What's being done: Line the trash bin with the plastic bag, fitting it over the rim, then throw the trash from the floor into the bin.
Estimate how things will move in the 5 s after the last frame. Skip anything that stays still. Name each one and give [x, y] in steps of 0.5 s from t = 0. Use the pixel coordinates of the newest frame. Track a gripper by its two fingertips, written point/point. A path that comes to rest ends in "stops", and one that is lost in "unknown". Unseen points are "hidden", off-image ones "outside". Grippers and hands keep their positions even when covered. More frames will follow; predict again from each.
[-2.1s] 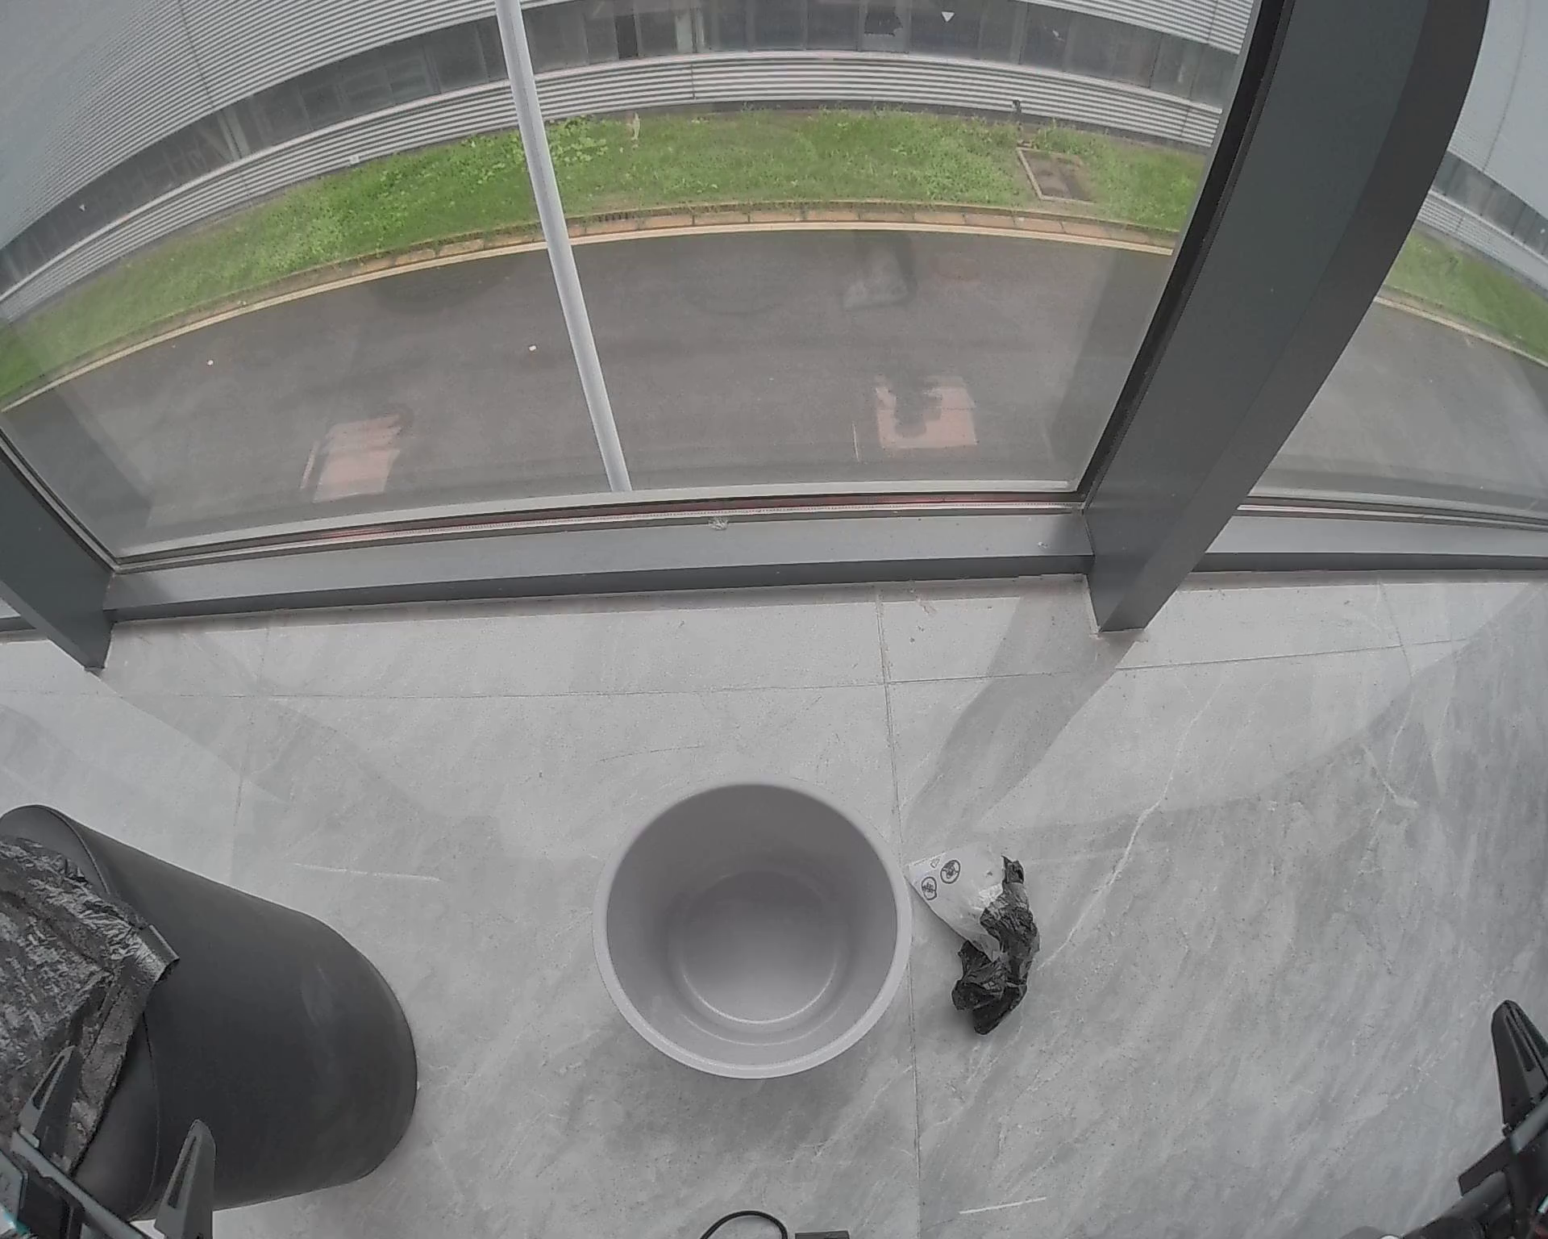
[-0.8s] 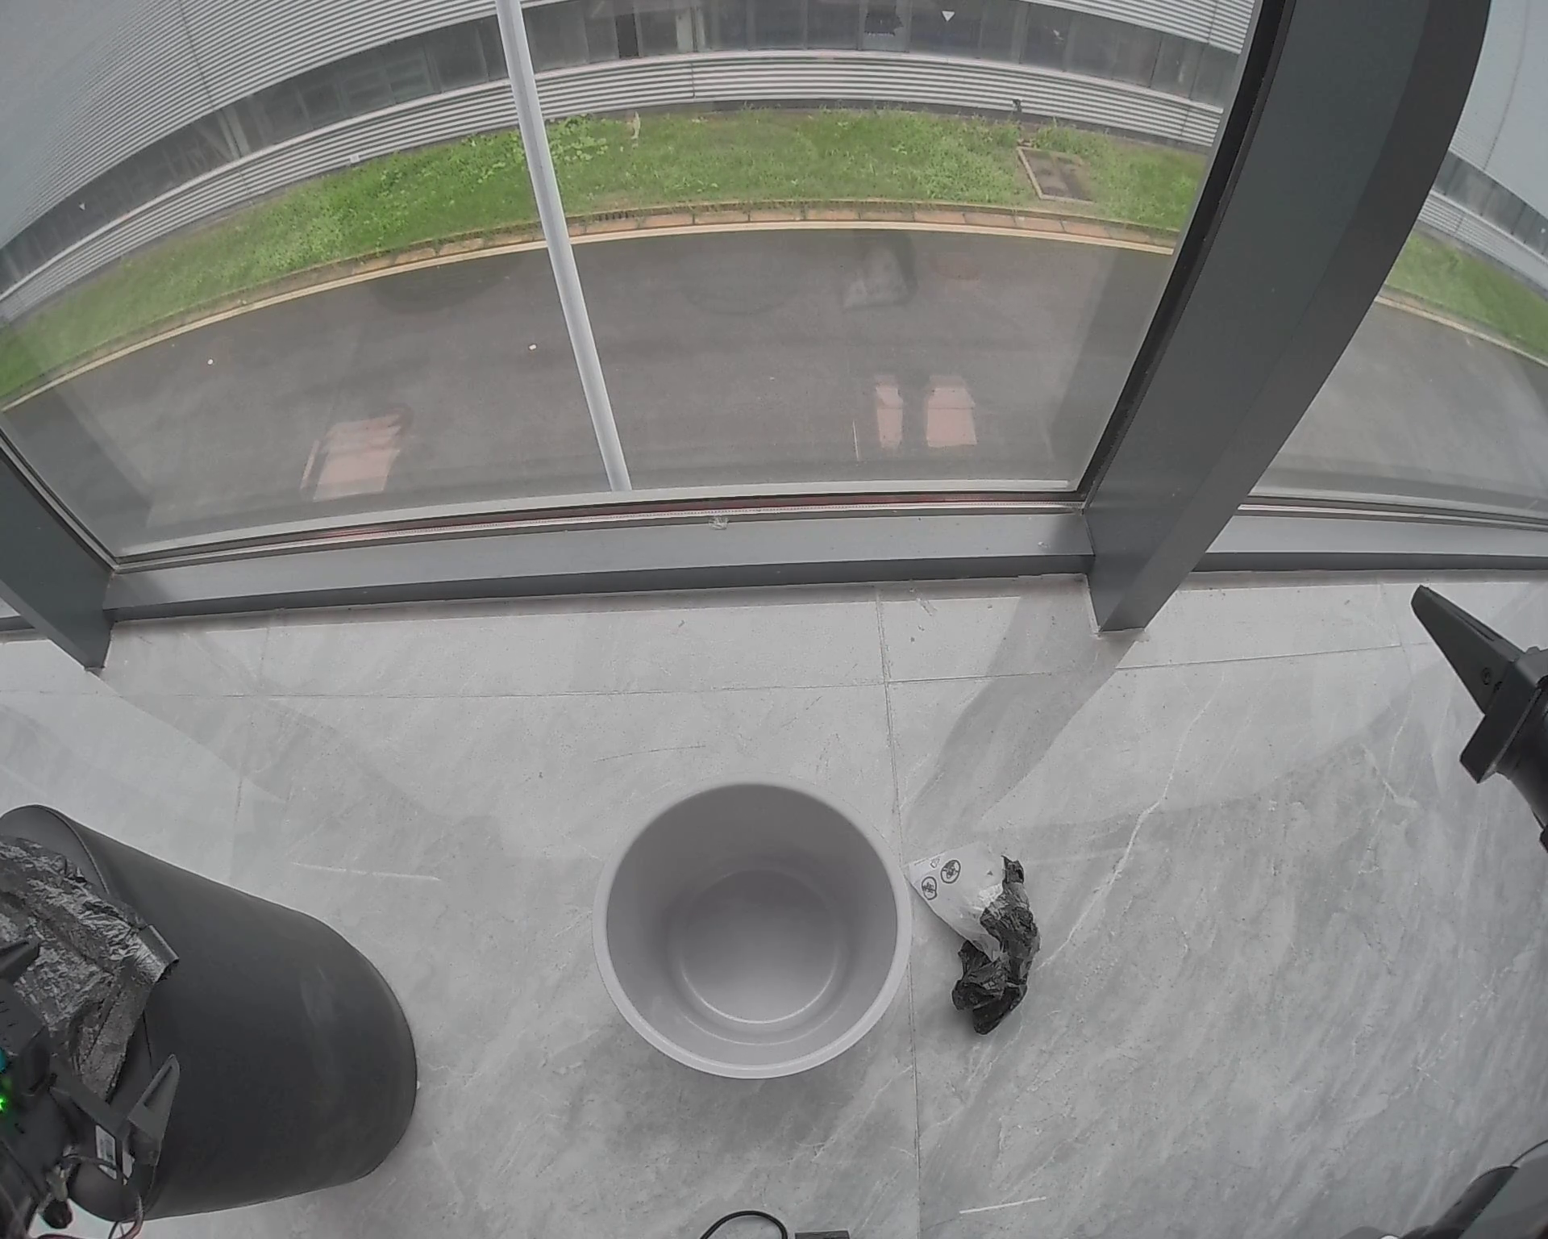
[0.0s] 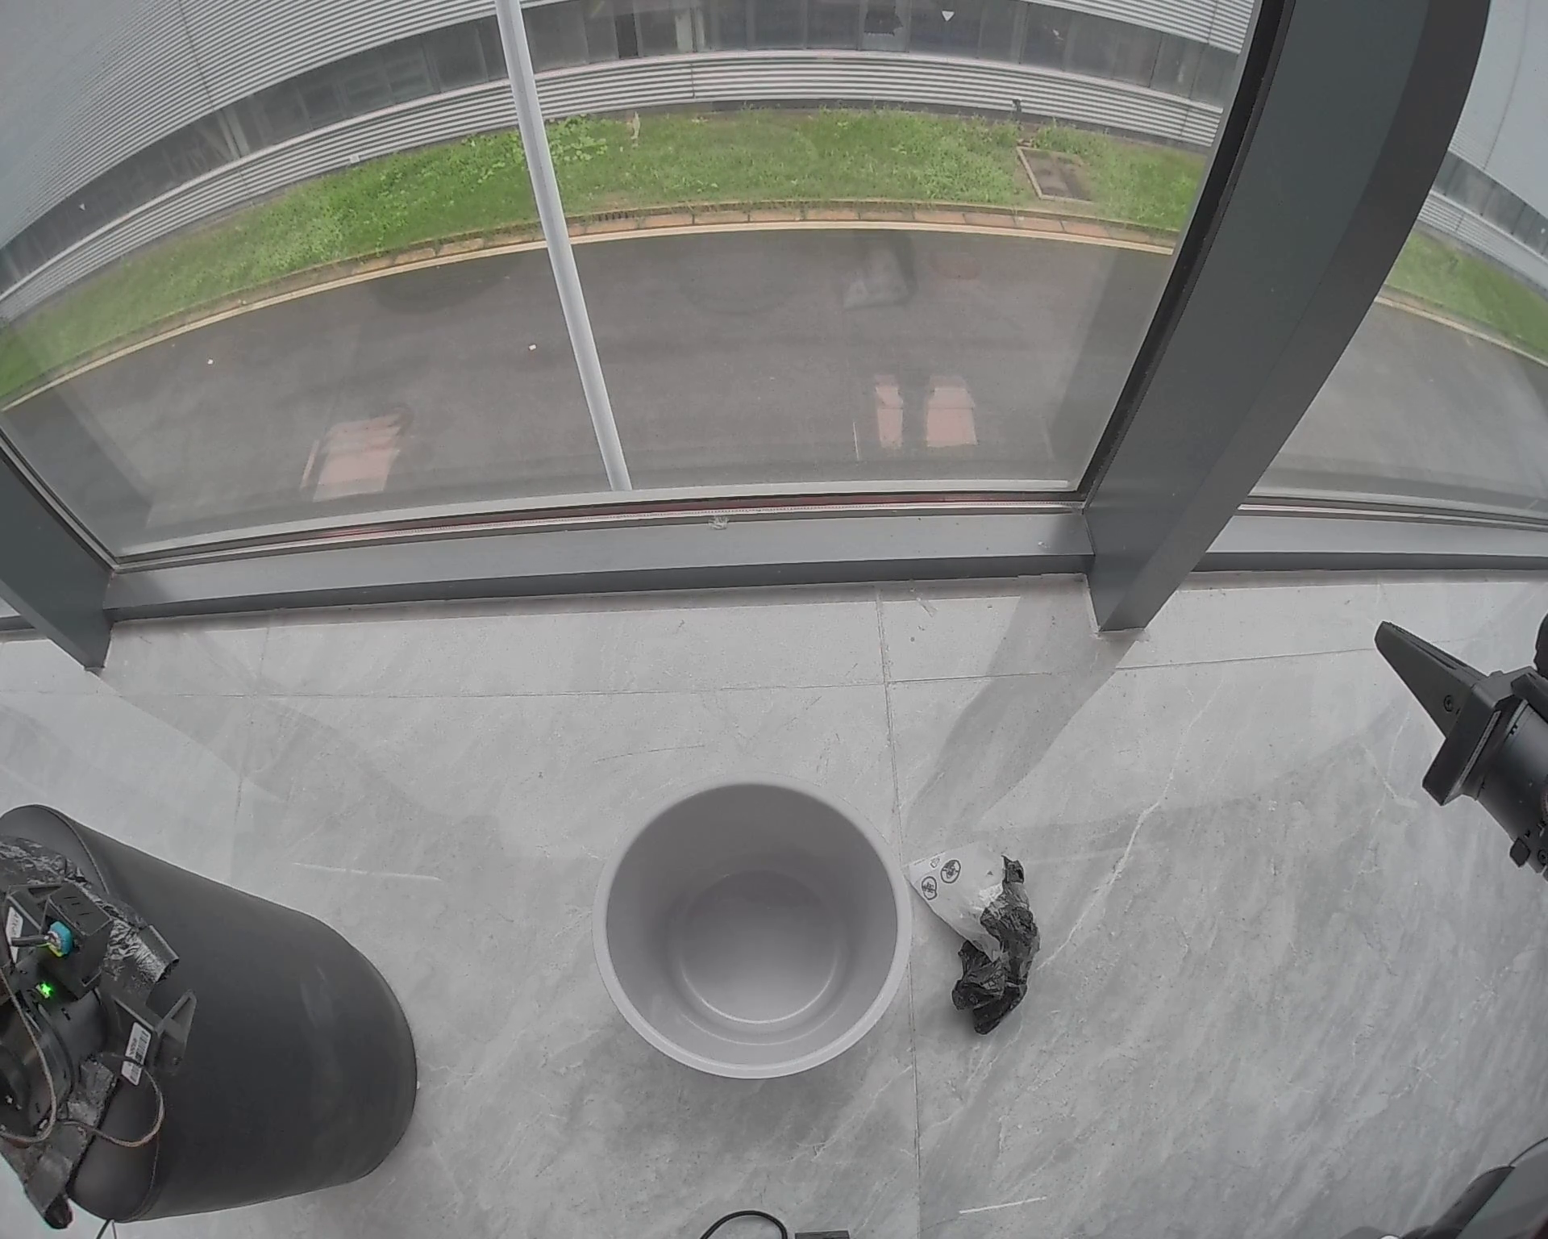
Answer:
black plastic bag: [53, 987] [53, 987] [53, 987] [51, 992] [48, 992] [44, 998] [40, 999] [36, 966] [49, 917] [162, 830] [397, 679]
robot's left gripper: [75, 899]/[189, 997] [67, 864]/[178, 955] [59, 864]/[167, 951] [48, 872]/[158, 964] [42, 861]/[152, 952] [31, 822]/[135, 908] [46, 851]/[117, 909] [73, 857]/[77, 859] [68, 682]/[71, 679] [234, 651]/[234, 645] [375, 501]/[374, 492]
robot's right gripper: [1385, 632]/[1389, 632] [1383, 641]/[1386, 641] [1381, 649]/[1384, 649] [1382, 647]/[1386, 647] [1383, 649]/[1386, 648] [1384, 652]/[1387, 651] [1386, 652]/[1389, 652] [1389, 649]/[1392, 648] [1400, 640]/[1403, 639] [1403, 634]/[1406, 634] [1189, 572]/[1194, 572]

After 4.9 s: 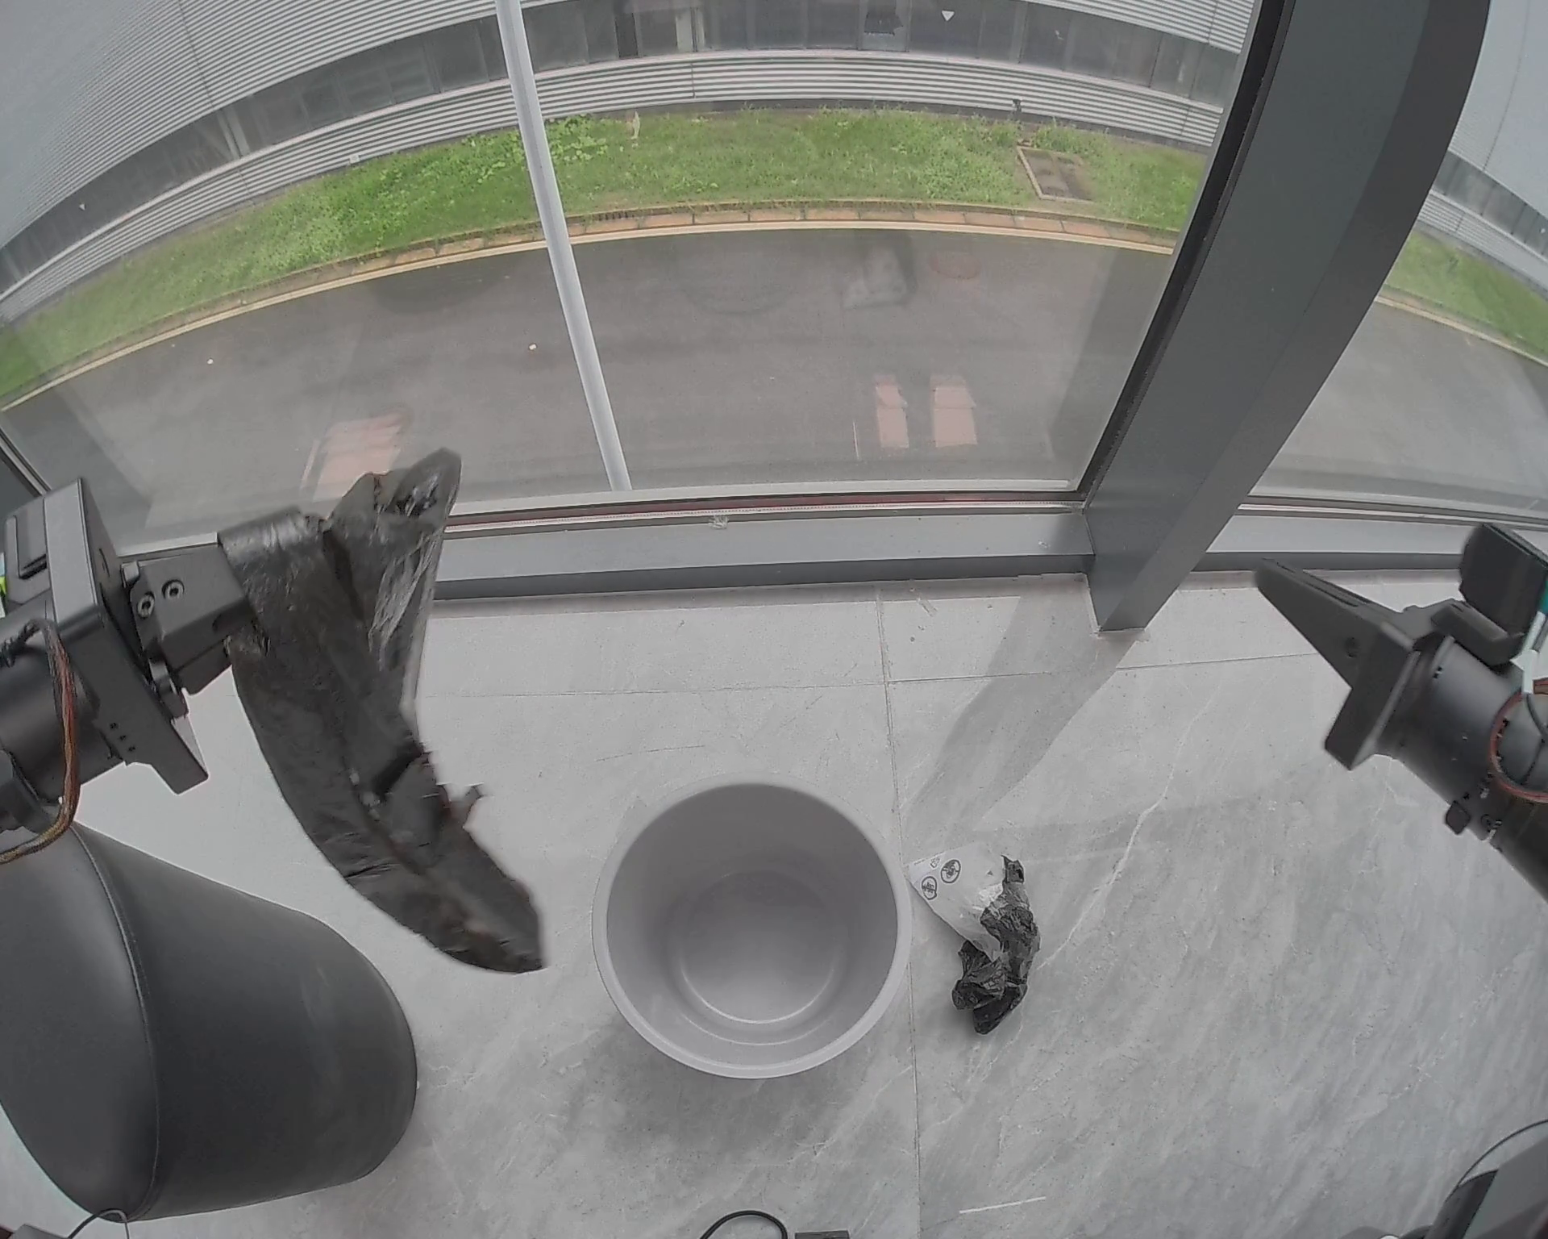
black plastic bag: [375, 714] [487, 541] [537, 449] [536, 483] [533, 491] [537, 548] [542, 605] [609, 871] [685, 968] [731, 968] [740, 881]
robot's left gripper: [356, 555]/[355, 547] [425, 279]/[424, 267] [491, 211]/[489, 198] [500, 222]/[499, 210] [498, 241]/[498, 228] [485, 238]/[484, 226] [471, 375]/[470, 364] [452, 593]/[453, 586] [537, 734]/[538, 729] [598, 747]/[600, 742] [616, 708]/[618, 703]
robot's right gripper: [1265, 569]/[1269, 568] [888, 683]/[938, 665] [626, 828]/[801, 740] [617, 817]/[777, 740] [628, 802]/[778, 726] [649, 804]/[752, 753] [725, 857]/[732, 853] [794, 1121]/[798, 1115] [862, 1214]/[865, 1208] [866, 1159]/[869, 1154] [819, 1003]/[823, 998]

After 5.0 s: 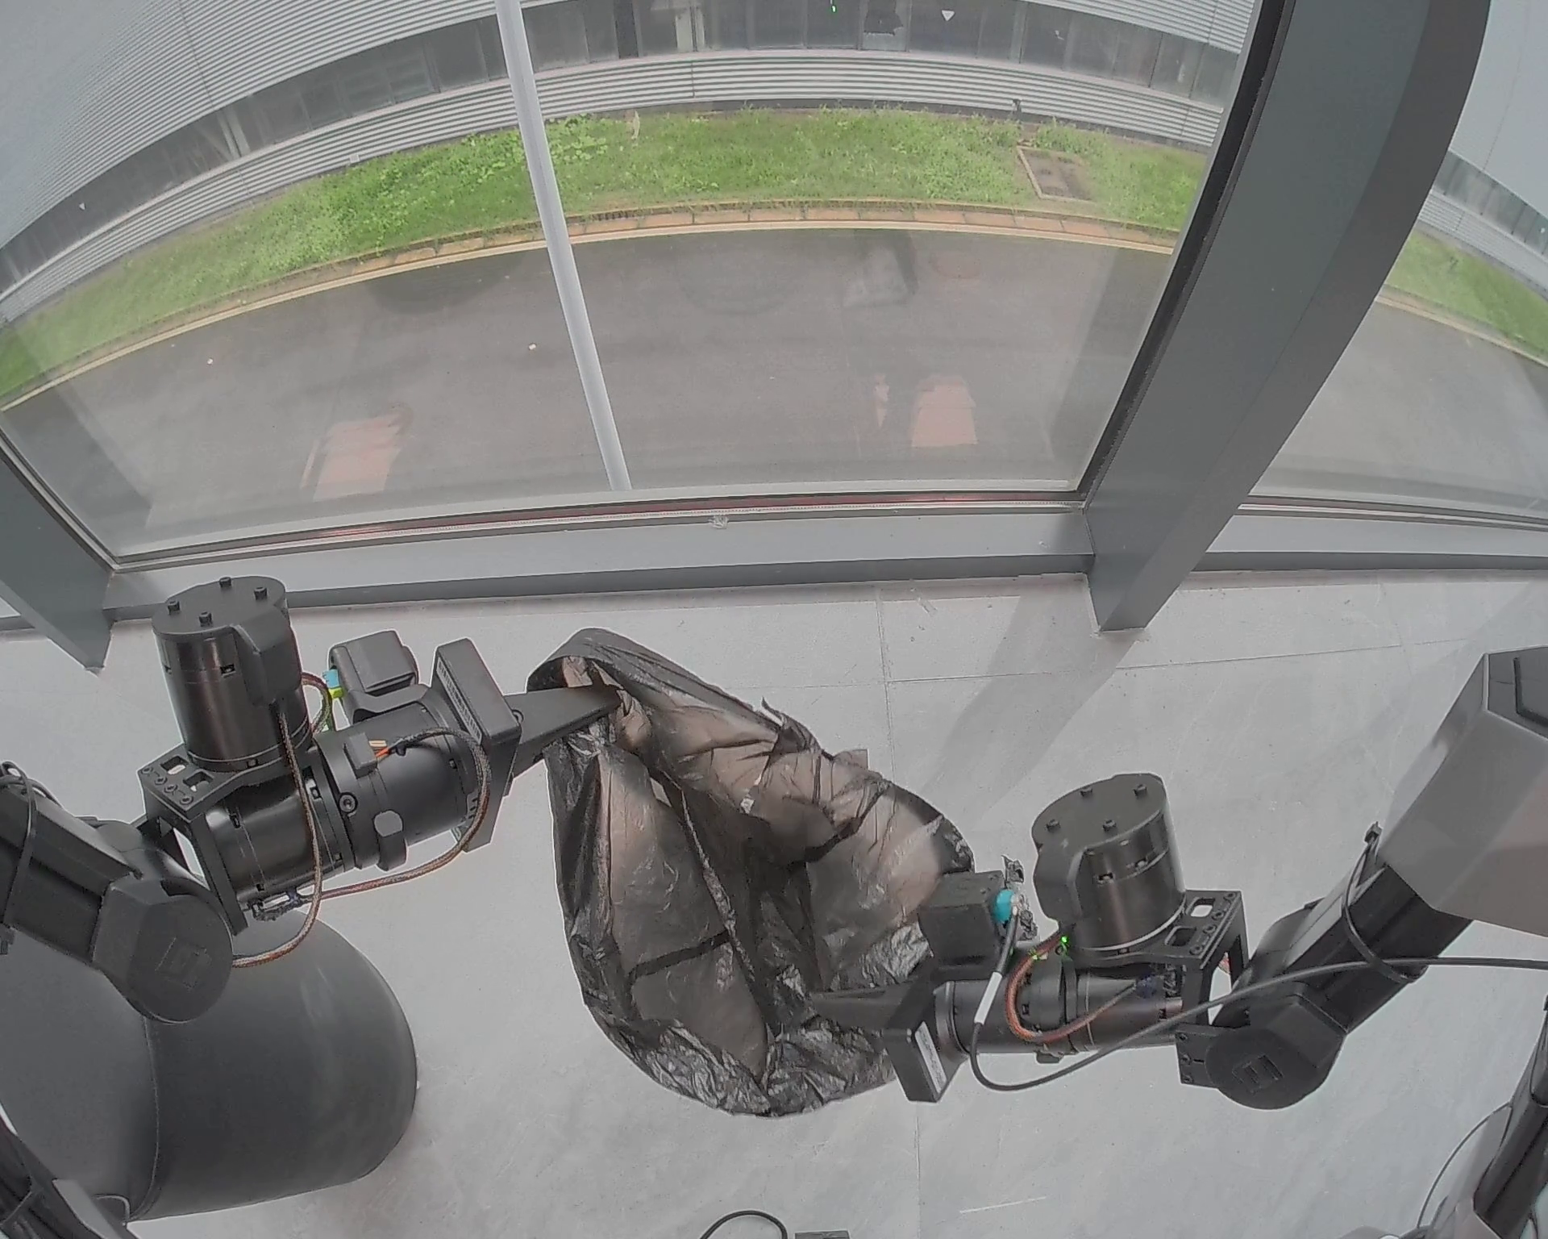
black plastic bag: [740, 881] [733, 842] [747, 878] [765, 919] [772, 941] [775, 960] [779, 978] [781, 988] [784, 989] [773, 964] [766, 945]
robot's left gripper: [616, 708]/[618, 703] [628, 699]/[630, 695] [643, 768]/[645, 764] [655, 822]/[657, 818] [642, 841]/[644, 837] [629, 868]/[632, 865] [617, 924]/[620, 921] [620, 930]/[622, 926] [623, 945]/[625, 941] [624, 931]/[627, 927] [625, 895]/[628, 892]
robot's right gripper: [819, 1003]/[823, 998] [772, 917]/[776, 913] [798, 959]/[802, 956] [835, 1002]/[839, 998] [878, 1043]/[882, 1039] [912, 1036]/[916, 1032] [920, 1037]/[924, 1034] [928, 1058]/[932, 1054] [930, 1055]/[934, 1052] [916, 979]/[920, 976] [908, 943]/[913, 940]

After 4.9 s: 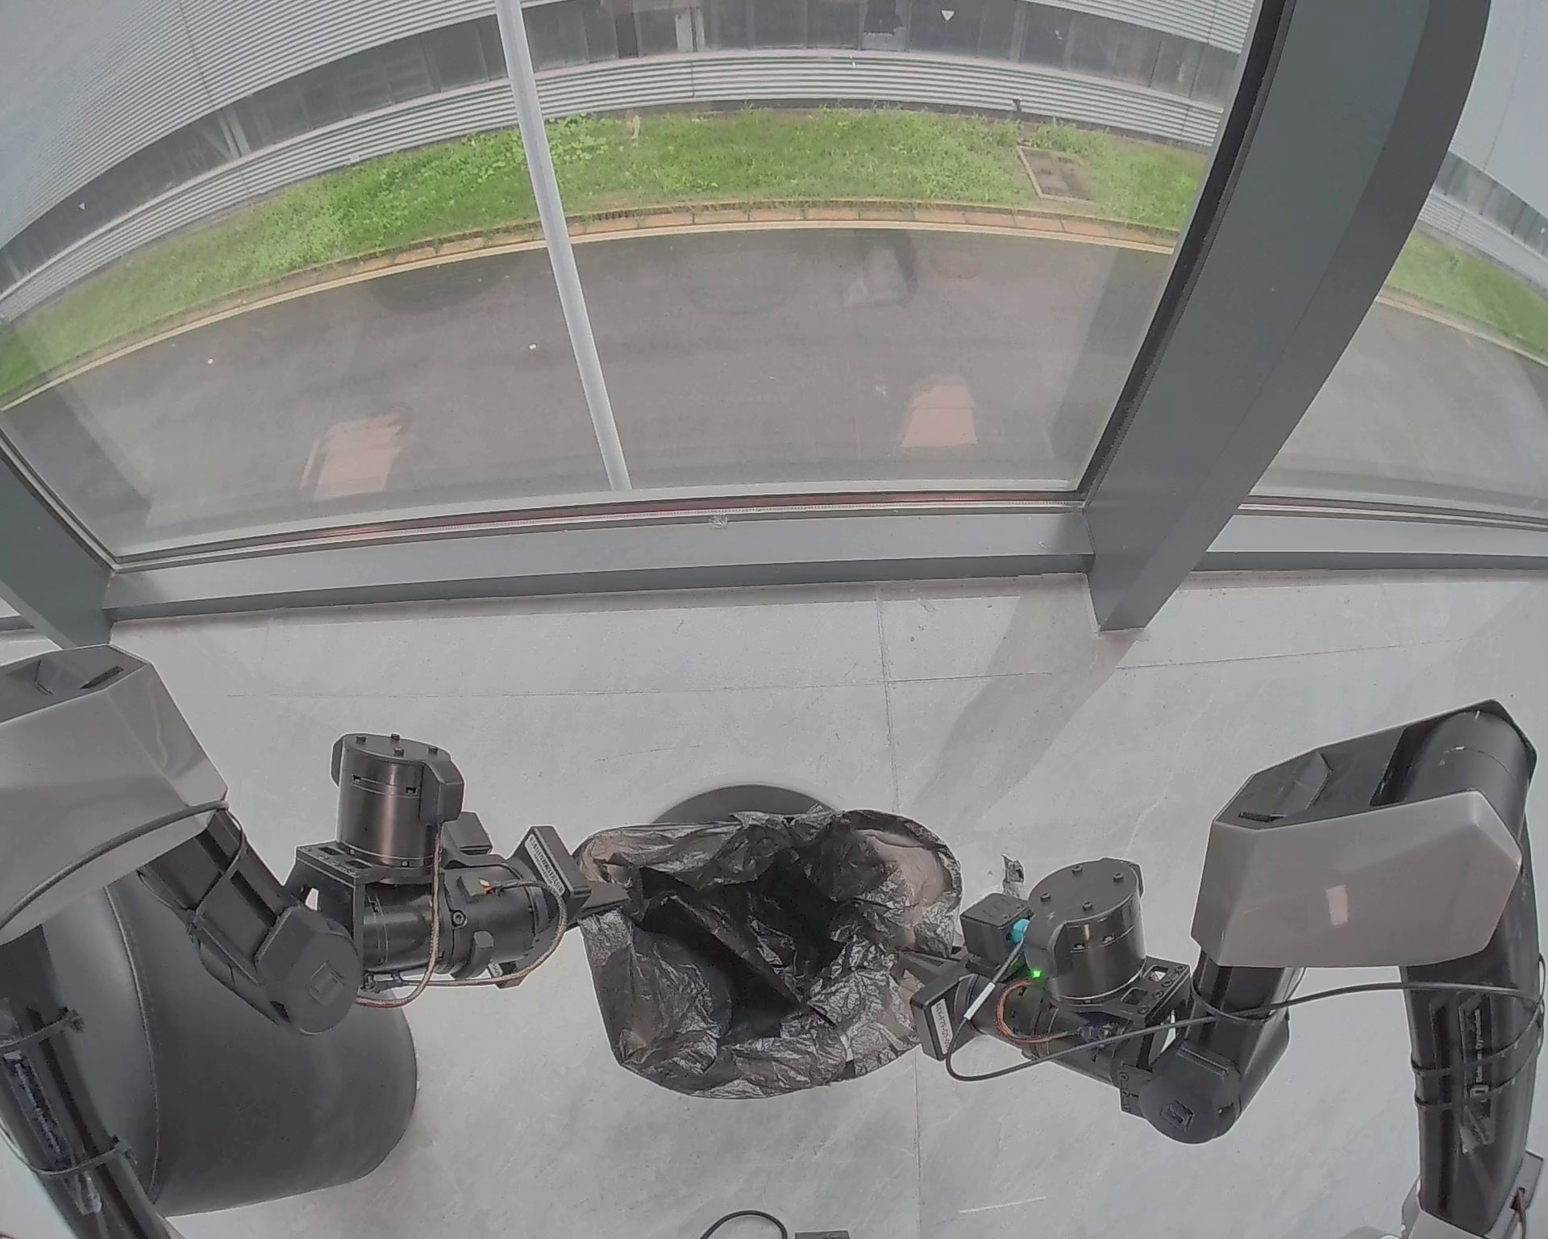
black plastic bag: [767, 949] [764, 931] [763, 917] [744, 933] [731, 944] stops
robot's right gripper: [907, 954]/[911, 951] [907, 916]/[911, 913] [858, 929]/[940, 881] [846, 919]/[951, 858] [853, 892]/[964, 836] [810, 950]/[920, 890] [793, 941]/[905, 885] [778, 964]/[888, 906] [769, 967]/[878, 911] [767, 1000]/[877, 942] [751, 973]/[859, 920]

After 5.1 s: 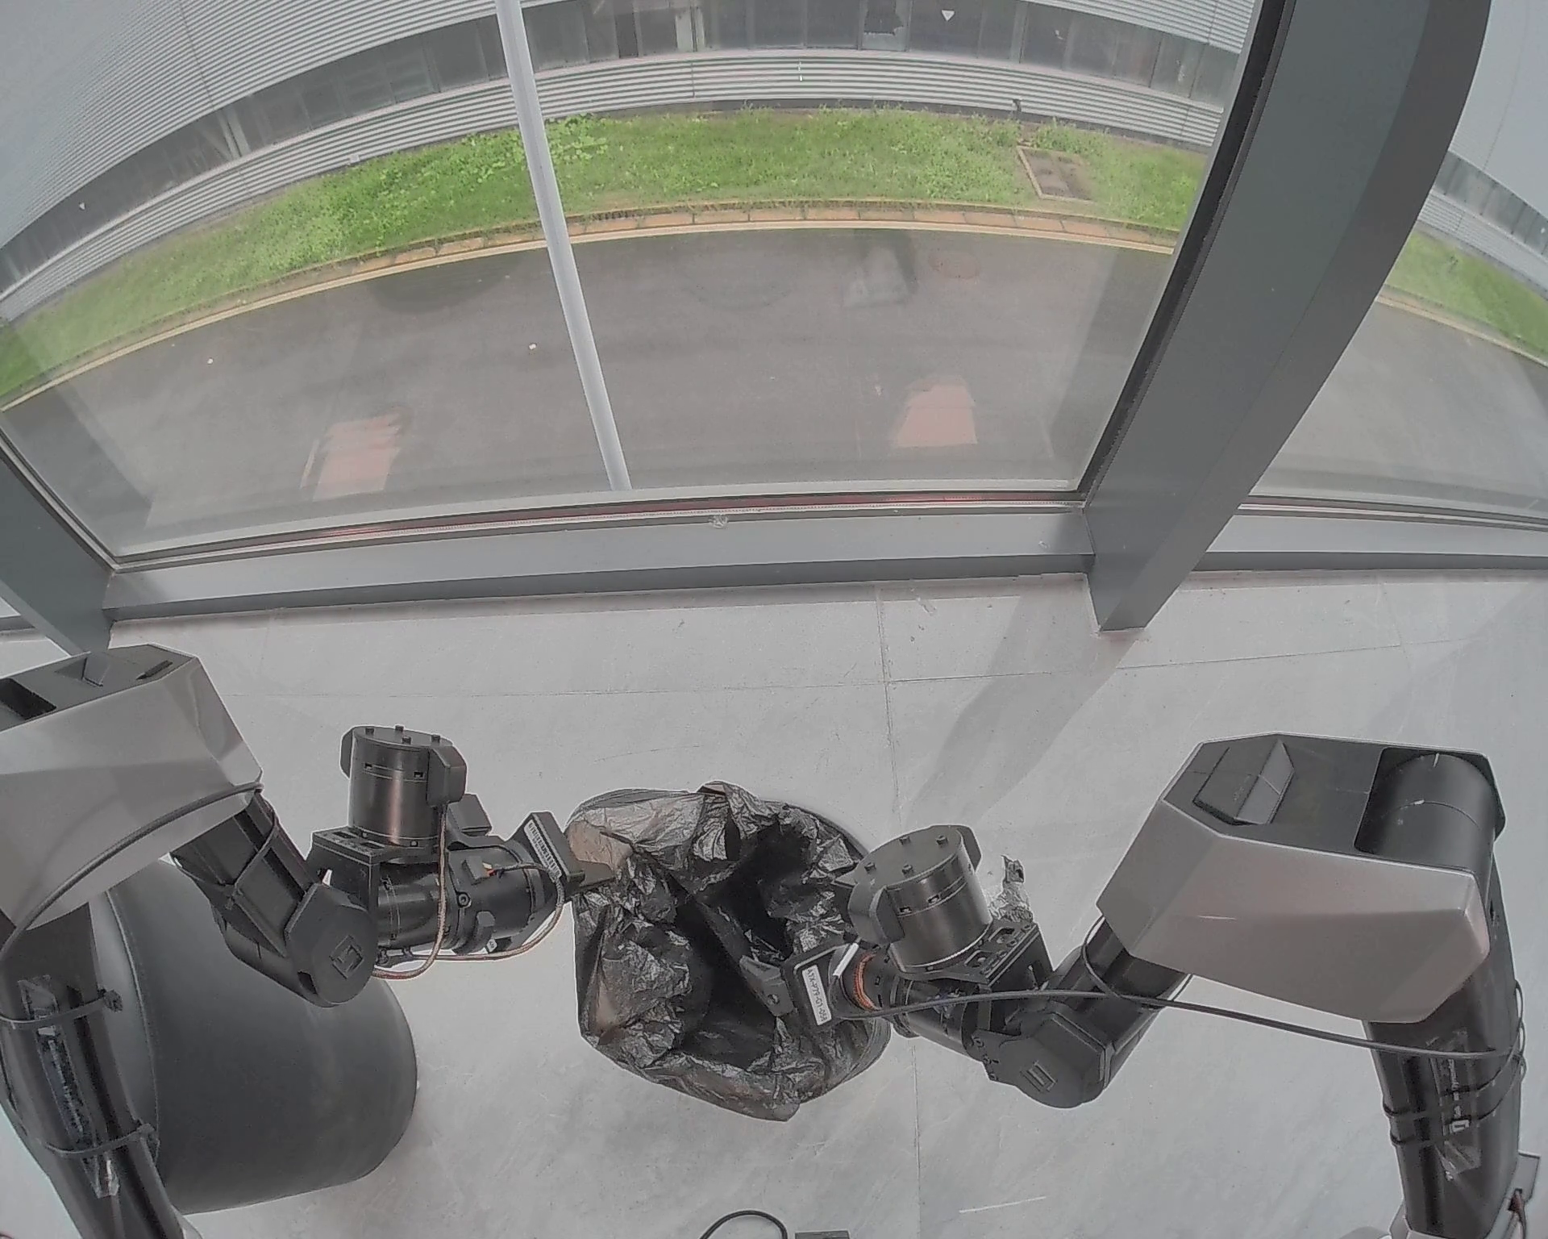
robot's right gripper: [751, 962]/[860, 911] [801, 908]/[823, 899] [818, 890]/[823, 888] [886, 892]/[891, 889] [924, 885]/[929, 884] [927, 861]/[932, 860] [915, 851]/[920, 850] [876, 851]/[965, 826] [865, 824]/[979, 793] [868, 807]/[985, 776] [826, 857]/[945, 816]

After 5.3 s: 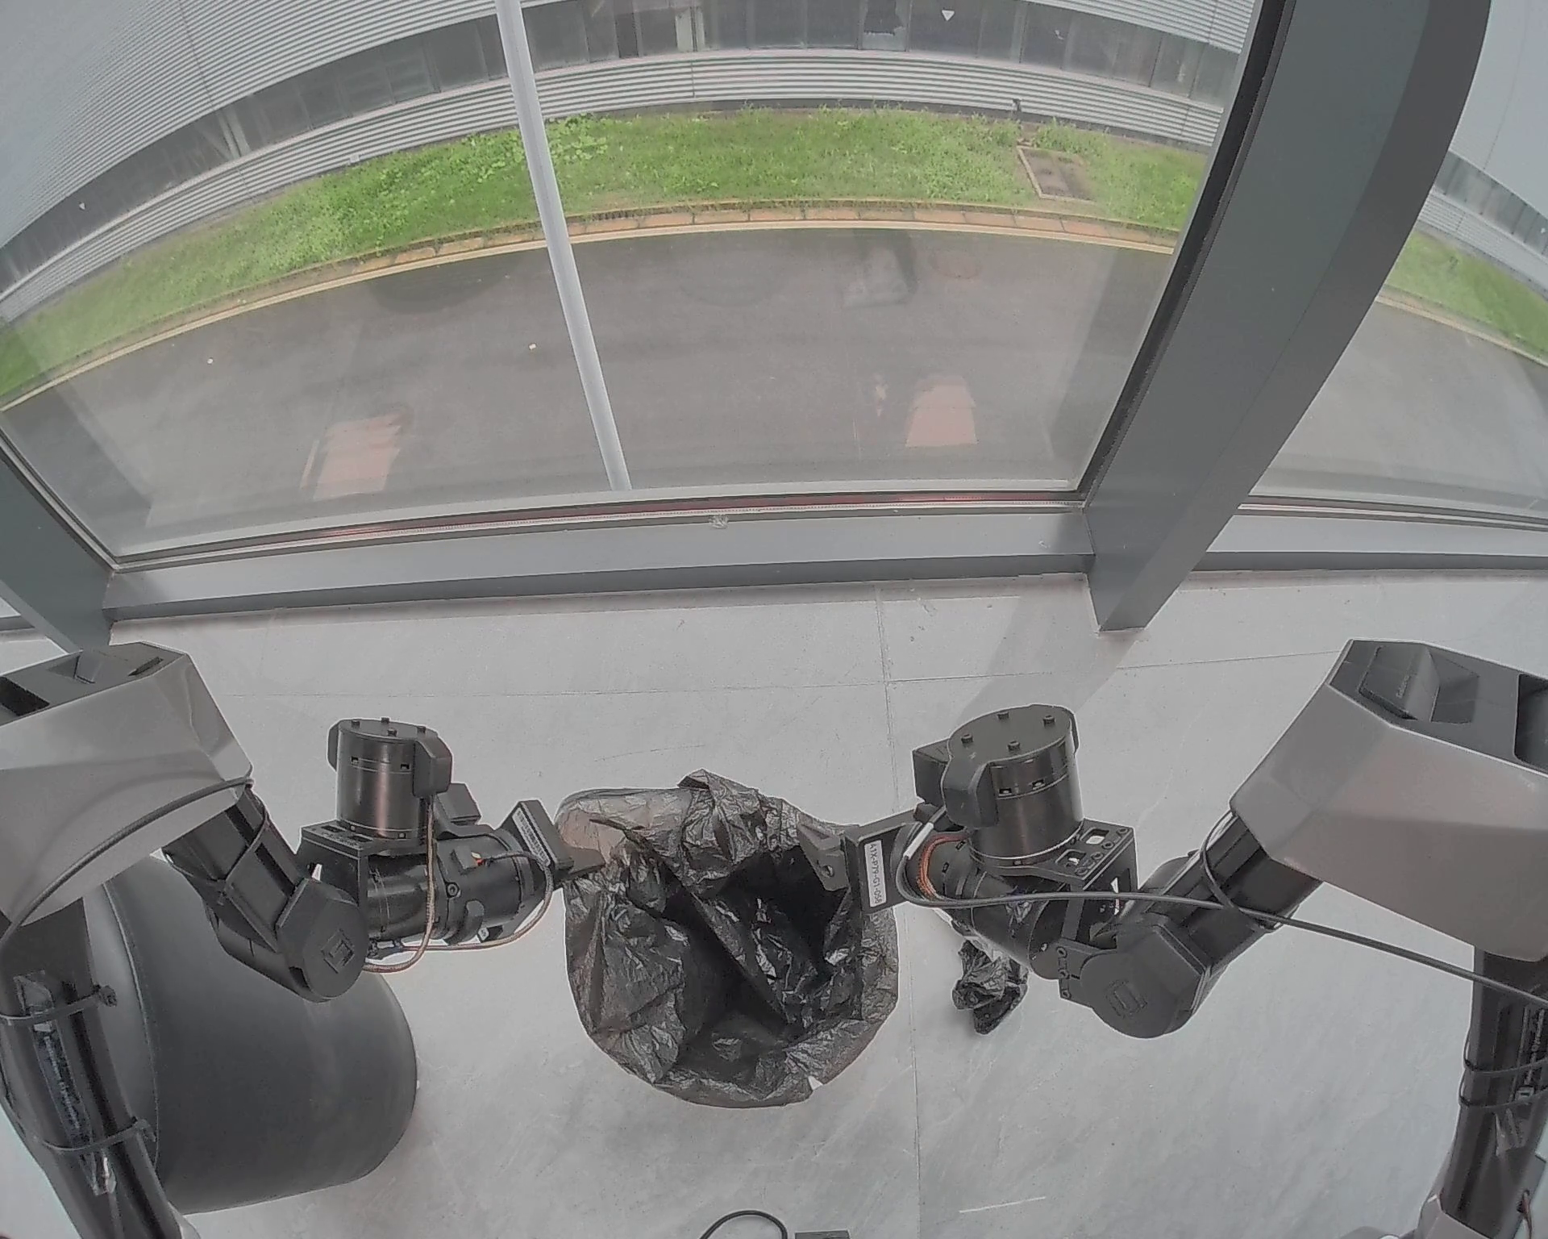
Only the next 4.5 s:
robot's left gripper: [602, 867]/[605, 864] [572, 854]/[575, 851] [547, 887]/[606, 824] [531, 884]/[603, 823] [571, 857]/[670, 824] [571, 855]/[667, 820] [573, 869]/[665, 835] [577, 875]/[668, 837] [577, 895]/[671, 861] [581, 902]/[678, 874]
robot's right gripper: [807, 825]/[928, 787] [806, 776]/[933, 744] [835, 758]/[960, 736] [845, 759]/[968, 738] [858, 751]/[980, 733] stops

